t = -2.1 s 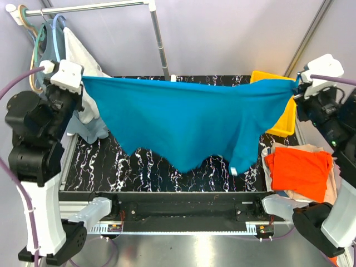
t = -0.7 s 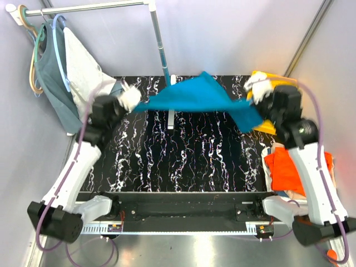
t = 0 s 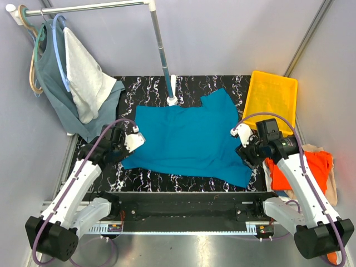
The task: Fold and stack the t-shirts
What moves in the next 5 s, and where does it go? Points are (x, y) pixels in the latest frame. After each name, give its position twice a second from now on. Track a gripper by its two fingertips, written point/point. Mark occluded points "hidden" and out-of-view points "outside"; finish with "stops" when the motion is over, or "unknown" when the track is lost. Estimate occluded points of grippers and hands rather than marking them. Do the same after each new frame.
teal t-shirt: (191, 140) (191, 140) (191, 140) (191, 140) (191, 139) (189, 138) (185, 136) stops
left gripper: (121, 162)/(130, 156) (123, 151)/(141, 138) (139, 115)/(148, 109) (140, 114)/(150, 109) (141, 116)/(152, 109) (137, 115)/(150, 107) (135, 114)/(147, 105) (133, 115)/(145, 106) (134, 116)/(146, 107) (135, 118)/(150, 109) (135, 115)/(150, 105)
right gripper: (244, 161)/(252, 169) (236, 133)/(250, 149) (226, 96)/(233, 107) (219, 93)/(225, 104) (217, 93)/(224, 102) (217, 93)/(223, 103) (217, 94)/(223, 104) (217, 95)/(223, 104) (219, 97)/(224, 106) (218, 98)/(224, 109) (219, 87)/(225, 96)

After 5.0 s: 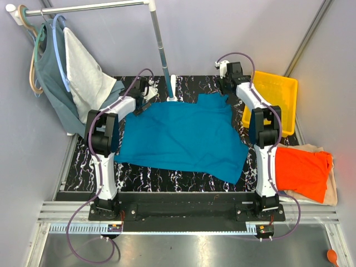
teal t-shirt: (184, 135) (184, 135) (184, 135) (183, 135) (183, 135) (183, 136) (183, 136) (182, 136) (181, 134) (183, 129) (192, 102)
left gripper: (135, 115)/(150, 105) (135, 115)/(150, 105) (135, 115)/(150, 105) (132, 110)/(145, 101) (130, 107)/(140, 98) (132, 111)/(142, 101) (132, 110)/(139, 104) (132, 108)/(135, 105) (132, 97)/(135, 95) (123, 98)/(126, 96) (116, 91)/(119, 88)
right gripper: (219, 86)/(225, 96) (222, 95)/(229, 104) (223, 96)/(229, 104) (223, 97)/(227, 102) (223, 99)/(226, 102) (224, 103)/(226, 106) (224, 103)/(227, 105) (226, 99)/(228, 101) (228, 94)/(230, 96) (237, 84)/(239, 87) (253, 63)/(255, 66)

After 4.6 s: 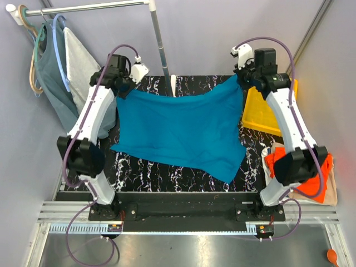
teal t-shirt: (184, 128) (194, 98) (197, 101) (191, 126) (186, 95) (192, 92) (197, 136) (195, 161) stops
left gripper: (122, 98)/(125, 96) (115, 89)/(118, 87) (102, 99)/(104, 96) (93, 108)/(96, 105) (106, 74)/(108, 72) (119, 98)/(121, 96) (127, 157)/(135, 154) (120, 173)/(141, 166) (134, 151)/(154, 142) (136, 147)/(155, 138) (136, 143)/(155, 134)
right gripper: (239, 82)/(240, 85) (256, 59)/(258, 62) (279, 68)/(280, 70) (292, 87)/(294, 90) (278, 56)/(279, 59) (266, 83)/(268, 86) (254, 150)/(260, 157) (240, 157)/(256, 174) (227, 122)/(241, 141) (222, 116)/(235, 133) (216, 110)/(228, 125)

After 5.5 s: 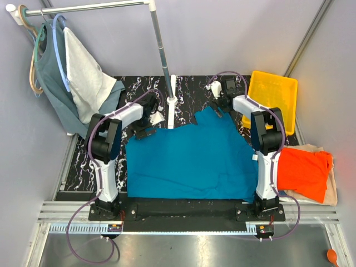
teal t-shirt: (196, 160) (195, 150) (195, 151) (195, 151) (195, 150) (197, 148) stops
left gripper: (137, 139)/(155, 131) (138, 124)/(155, 116) (136, 132)/(154, 124) (138, 132)/(155, 124) (138, 132)/(155, 124) (137, 133)/(153, 125) (136, 132)/(149, 126) (135, 130)/(142, 127) (135, 128)/(139, 126) (134, 126)/(138, 125) (132, 125)/(136, 123)
right gripper: (211, 104)/(221, 117) (210, 99)/(221, 111) (213, 103)/(223, 117) (208, 102)/(219, 115) (209, 97)/(219, 109) (212, 96)/(221, 106) (217, 101)/(222, 108) (221, 109)/(224, 113) (223, 113)/(226, 114) (224, 114)/(227, 116) (226, 115)/(228, 117)

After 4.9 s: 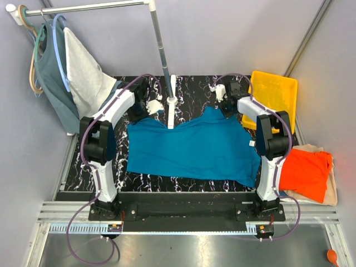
teal t-shirt: (197, 147) (197, 148) (197, 148) (194, 144) (192, 141) (190, 136) (189, 133) stops
left gripper: (132, 124)/(136, 122) (132, 127)/(135, 125) (132, 130)/(135, 128) (130, 124)/(134, 122) (132, 116)/(135, 114) (135, 112)/(139, 110) (137, 110)/(149, 105) (137, 109)/(152, 102) (134, 113)/(150, 105) (132, 120)/(150, 110) (131, 140)/(150, 130)
right gripper: (226, 116)/(228, 118) (226, 113)/(228, 115) (227, 111)/(229, 112) (227, 107)/(229, 108) (224, 103)/(227, 105) (222, 102)/(225, 104) (220, 98)/(225, 102) (218, 93)/(225, 100) (218, 91)/(226, 100) (218, 99)/(228, 112) (217, 121)/(229, 137)

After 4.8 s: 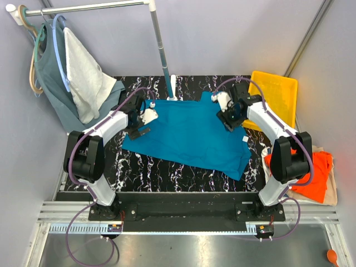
left gripper: (131, 139)/(150, 129) (131, 142)/(150, 132) (131, 144)/(150, 134) (131, 145)/(150, 135) (130, 146)/(150, 136) (130, 146)/(150, 136) (129, 148)/(149, 137) (131, 144)/(147, 131) (133, 138)/(144, 125) (133, 136)/(139, 131) (133, 136)/(136, 133)
right gripper: (218, 115)/(231, 131) (215, 131)/(227, 148) (219, 140)/(232, 157) (223, 141)/(235, 160) (227, 140)/(237, 160) (227, 142)/(235, 161) (232, 150)/(237, 159) (235, 154)/(238, 158) stops

